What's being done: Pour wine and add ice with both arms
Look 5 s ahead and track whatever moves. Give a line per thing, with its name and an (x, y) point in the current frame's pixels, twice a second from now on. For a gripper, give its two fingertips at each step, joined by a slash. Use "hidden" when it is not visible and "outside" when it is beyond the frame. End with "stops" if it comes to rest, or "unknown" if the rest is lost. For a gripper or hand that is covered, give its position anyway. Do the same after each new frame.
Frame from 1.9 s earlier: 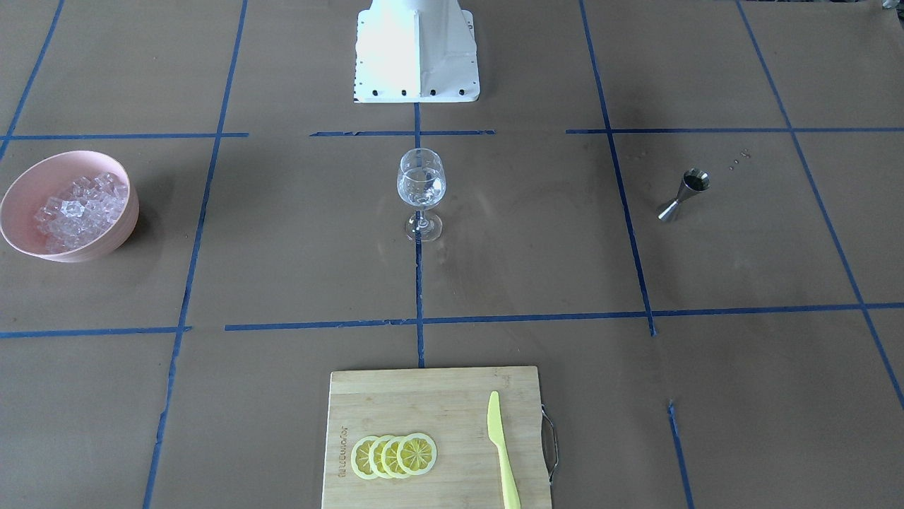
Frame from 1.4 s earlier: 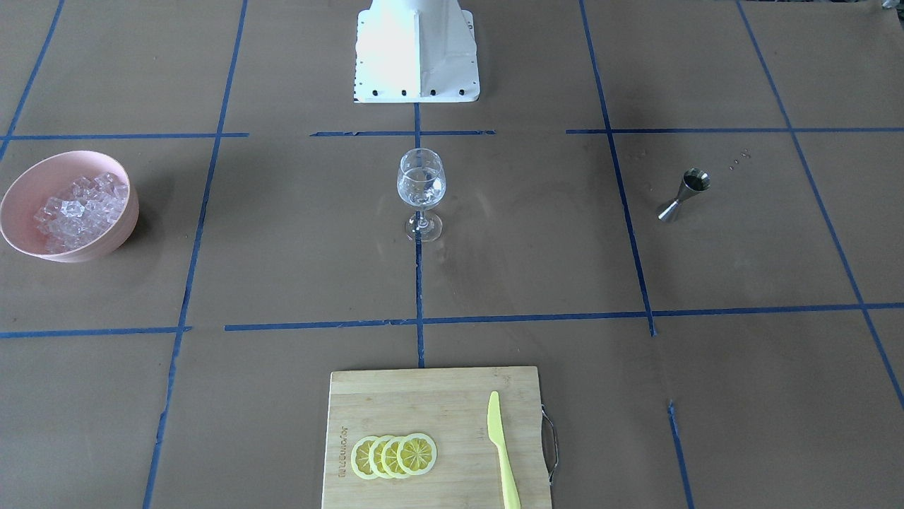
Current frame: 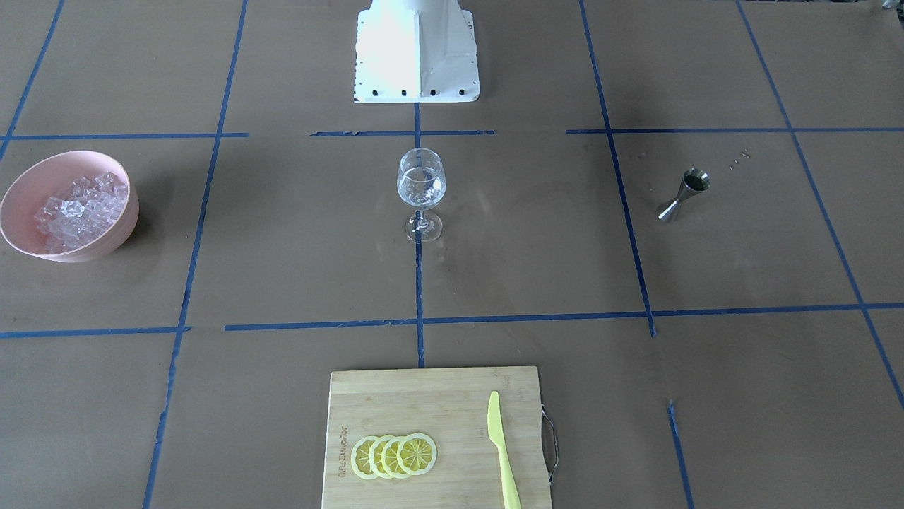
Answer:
robot's left gripper: outside outside outside (887, 203)/(836, 182) (796, 193)/(748, 172) (760, 186)/(710, 167) (741, 180)/(691, 166) (721, 175)/(672, 165) (727, 176)/(679, 169) (714, 178)/(667, 171) (704, 194)/(658, 189)

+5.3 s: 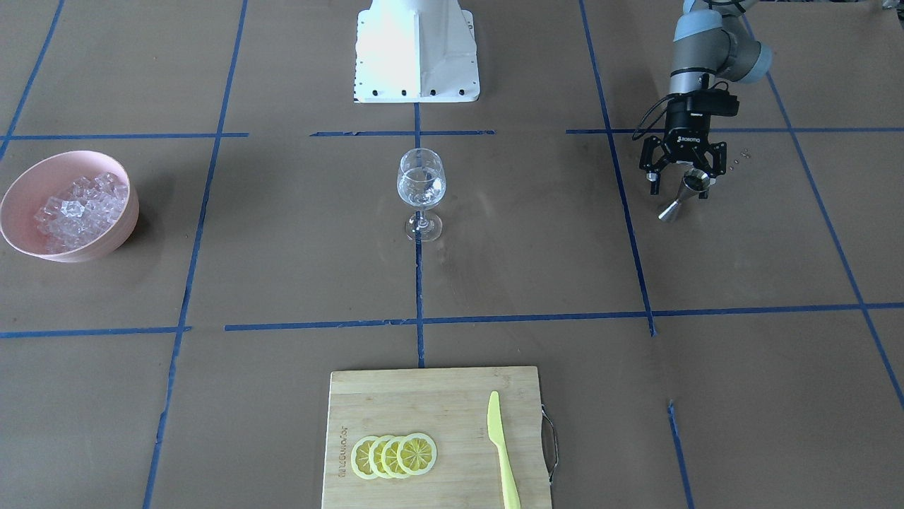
robot's left gripper: (702, 199)/(657, 195) (703, 207)/(660, 205) (703, 209)/(667, 207) (700, 211)/(671, 210) (696, 212)/(674, 211) (694, 212)/(674, 212) (693, 213)/(674, 212) (688, 212)/(672, 211) stops

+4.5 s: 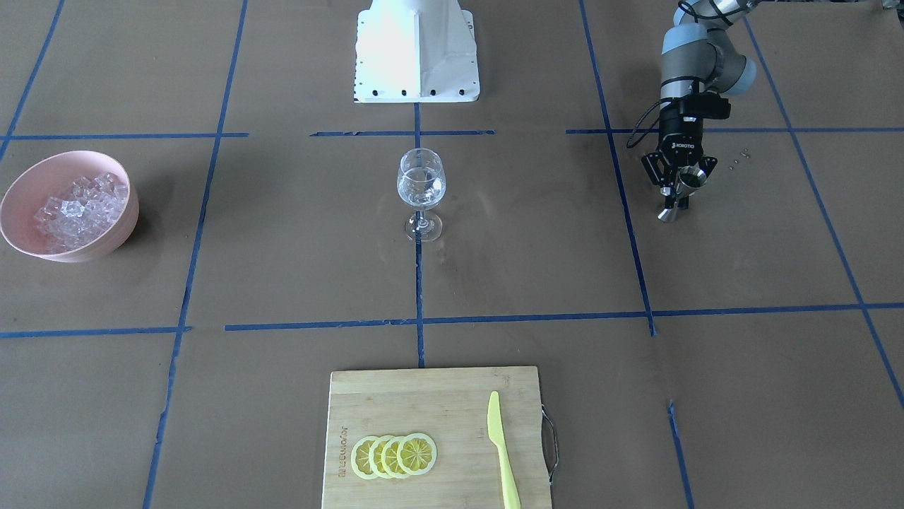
steel jigger: (682, 192) (683, 192) (683, 192) (684, 190) (664, 186) (638, 180) (607, 177) (565, 177) (529, 165) (505, 159) (485, 154)
robot's left gripper: (683, 210)/(671, 209) (682, 209)/(671, 208) (683, 209)/(672, 208) (683, 209)/(673, 208) (679, 198)/(667, 196) (640, 196)/(628, 193) (612, 198)/(599, 196) (567, 200)/(553, 199) (530, 188)/(516, 186) (511, 178)/(496, 177) (495, 180)/(482, 179)

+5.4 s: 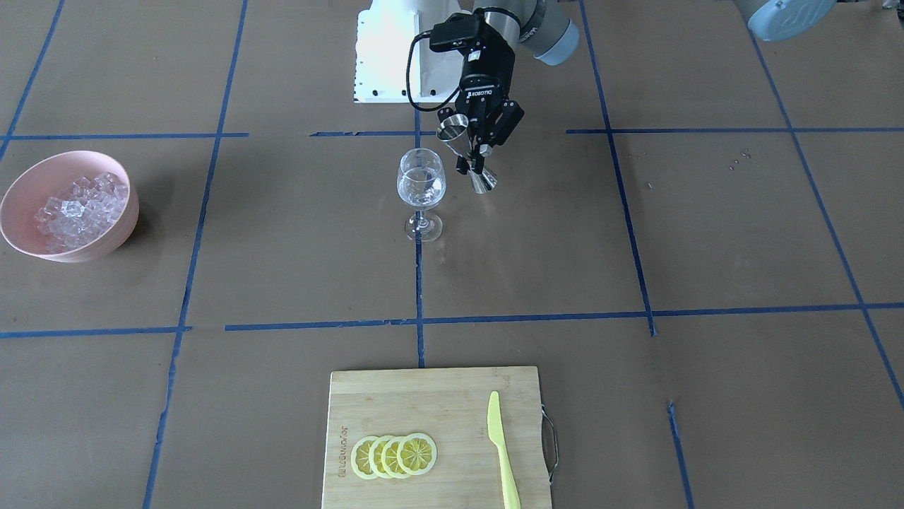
steel jigger: (466, 150) (462, 153) (460, 157) (463, 160) (465, 163) (466, 165) (466, 165) (497, 162) (532, 160) (593, 157) (655, 155)
robot's left gripper: (477, 173)/(464, 173) (470, 174)/(459, 175) (469, 173)/(460, 176) (474, 177)/(467, 180) (477, 180)/(471, 184) (476, 177)/(474, 182) (474, 178)/(474, 184) (484, 173)/(482, 179) (543, 174)/(535, 180) (612, 174)/(602, 180) (684, 173)/(672, 178)

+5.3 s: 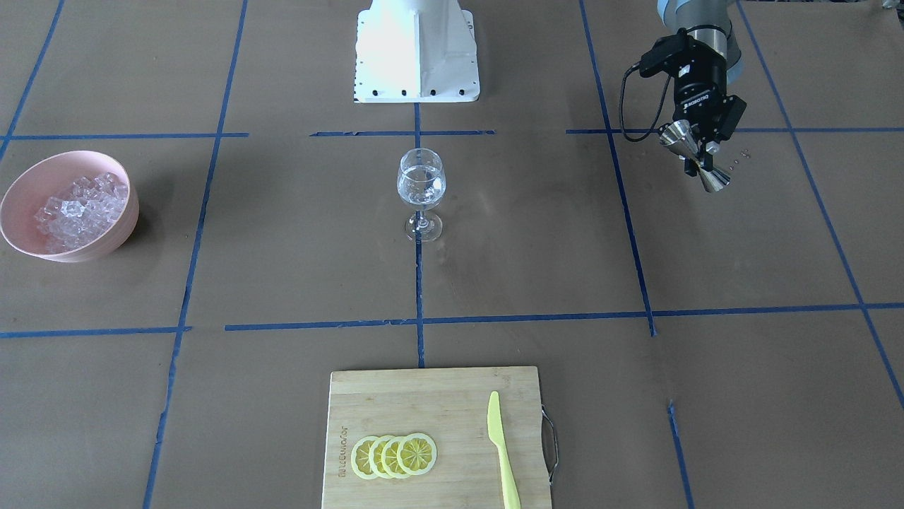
steel jigger: (694, 154) (697, 149) (708, 150) (716, 156) (721, 164) (727, 172) (718, 174) (708, 175) (697, 175) (691, 174) (685, 172)
robot's left gripper: (706, 170)/(693, 174) (707, 168)/(692, 169) (710, 170)/(695, 169) (729, 176)/(714, 175) (732, 188)/(718, 187) (730, 193)/(717, 192) (712, 193)/(700, 191) (705, 195)/(693, 193) (695, 194)/(683, 191) (685, 191)/(674, 188) (678, 189)/(668, 186)

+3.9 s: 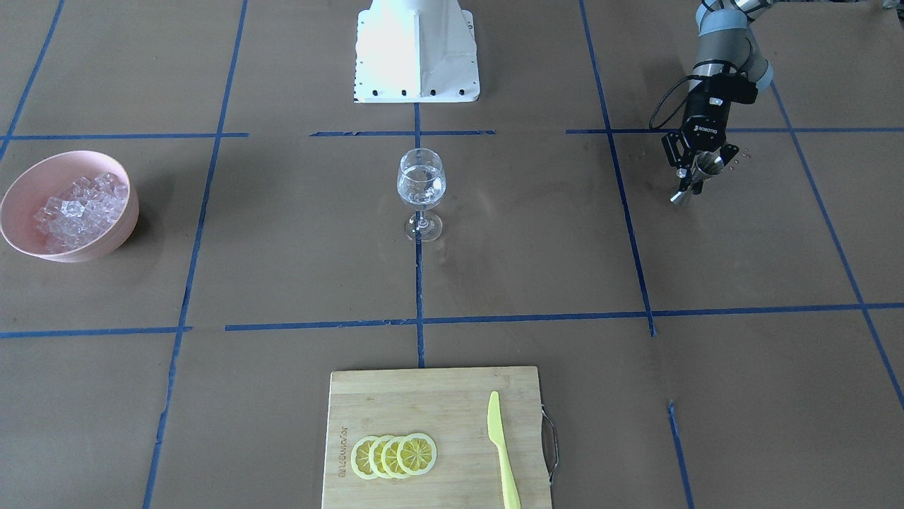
steel jigger: (698, 175) (692, 174) (685, 172) stops
robot's left gripper: (696, 194)/(685, 192) (686, 191)/(675, 189) (679, 189)/(668, 186) (680, 189)/(665, 185) (691, 186)/(649, 174) (695, 176)/(654, 160) (748, 156)/(704, 140) (798, 165)/(751, 150) (815, 183)/(769, 164) (827, 187)/(786, 169) (828, 179)/(788, 161)
robot's right gripper: outside outside outside outside outside outside outside (35, 201)/outside (72, 194)/(17, 203) (75, 185)/(20, 194) (94, 206)/(37, 216)

